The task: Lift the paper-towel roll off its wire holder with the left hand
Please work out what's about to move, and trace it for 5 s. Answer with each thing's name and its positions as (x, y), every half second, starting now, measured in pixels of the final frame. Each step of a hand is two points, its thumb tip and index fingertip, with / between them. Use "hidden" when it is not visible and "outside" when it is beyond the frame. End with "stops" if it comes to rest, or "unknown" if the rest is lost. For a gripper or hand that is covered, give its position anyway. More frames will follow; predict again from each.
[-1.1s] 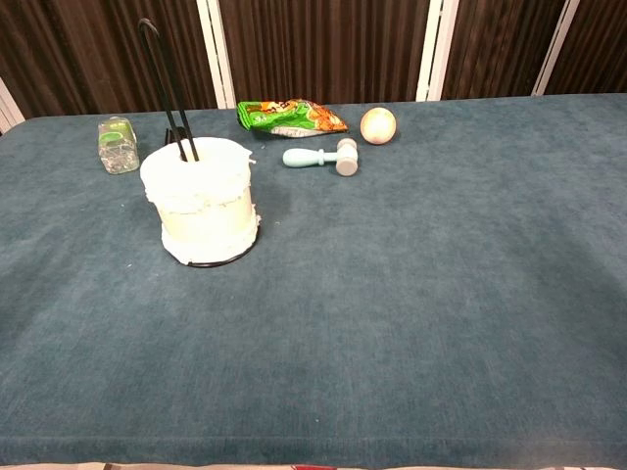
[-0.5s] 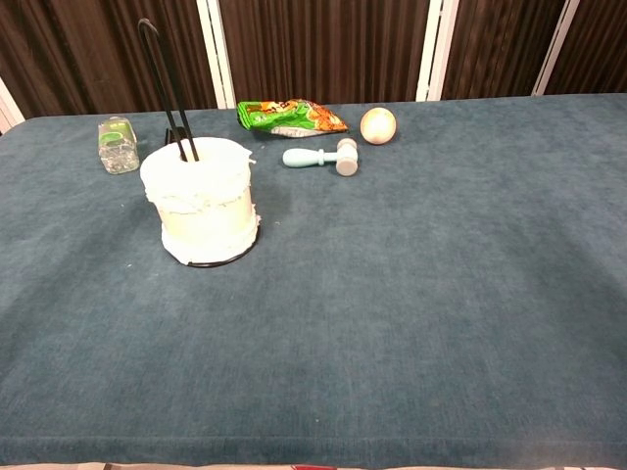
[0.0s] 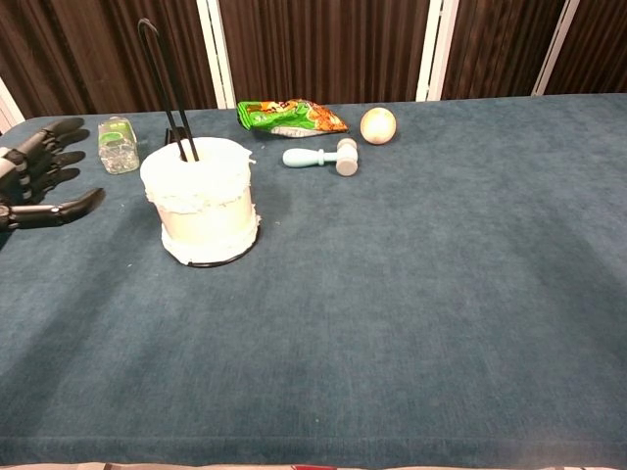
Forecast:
white paper-towel roll: (201, 200) (201, 200) (206, 199) (211, 189) (202, 164) (174, 41) hidden (45, 70) (94, 190) (91, 193) (78, 204)
black wire holder: (196, 162) (196, 162) (201, 161) (208, 160) stops
left robot hand: (103, 191)/(83, 120) (155, 194)/(136, 135) (198, 193)/(178, 139) (208, 178)/(188, 127) (198, 154)/(176, 106) (149, 0)/(122, 0) outside (29, 71)/(10, 0) (94, 197)/(79, 127) (94, 190)/(74, 119) outside

